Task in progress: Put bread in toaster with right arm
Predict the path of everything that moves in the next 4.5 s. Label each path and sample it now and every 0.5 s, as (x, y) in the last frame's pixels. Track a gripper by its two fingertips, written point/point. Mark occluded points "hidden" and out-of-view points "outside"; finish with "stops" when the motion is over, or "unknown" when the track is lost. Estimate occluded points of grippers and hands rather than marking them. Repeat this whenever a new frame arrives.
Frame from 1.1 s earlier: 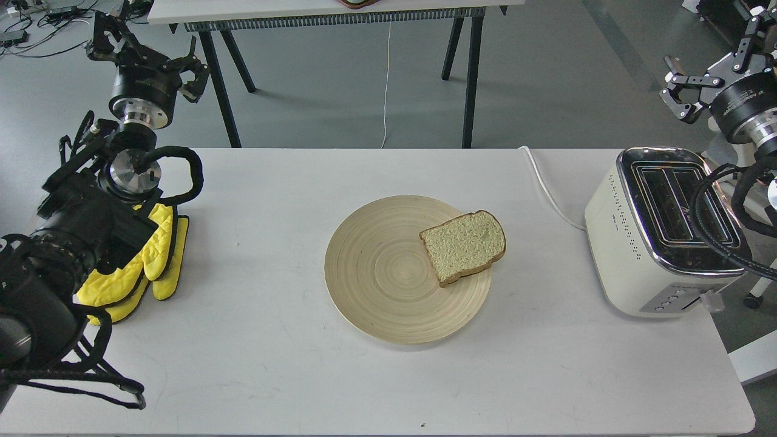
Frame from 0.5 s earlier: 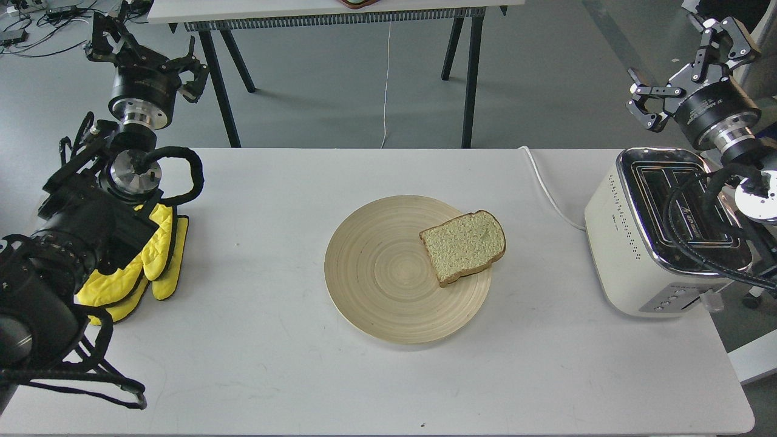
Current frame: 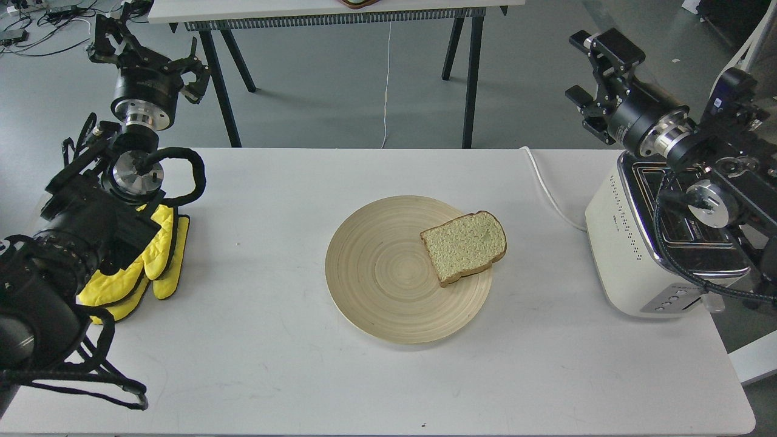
slice of bread: (463, 246) (463, 246) (463, 246) (462, 245) (475, 228) (610, 162) (701, 150) (697, 176) (693, 191) (675, 198)
robot's right gripper: (581, 29)/(575, 80) (492, 167)/(511, 193) (488, 215)/(508, 231) (490, 229)/(495, 233) (486, 209)/(490, 212) (618, 118)/(622, 119) (737, 122)/(743, 123) (727, 151)/(733, 152) (722, 167)/(729, 169) (694, 162)/(731, 173)

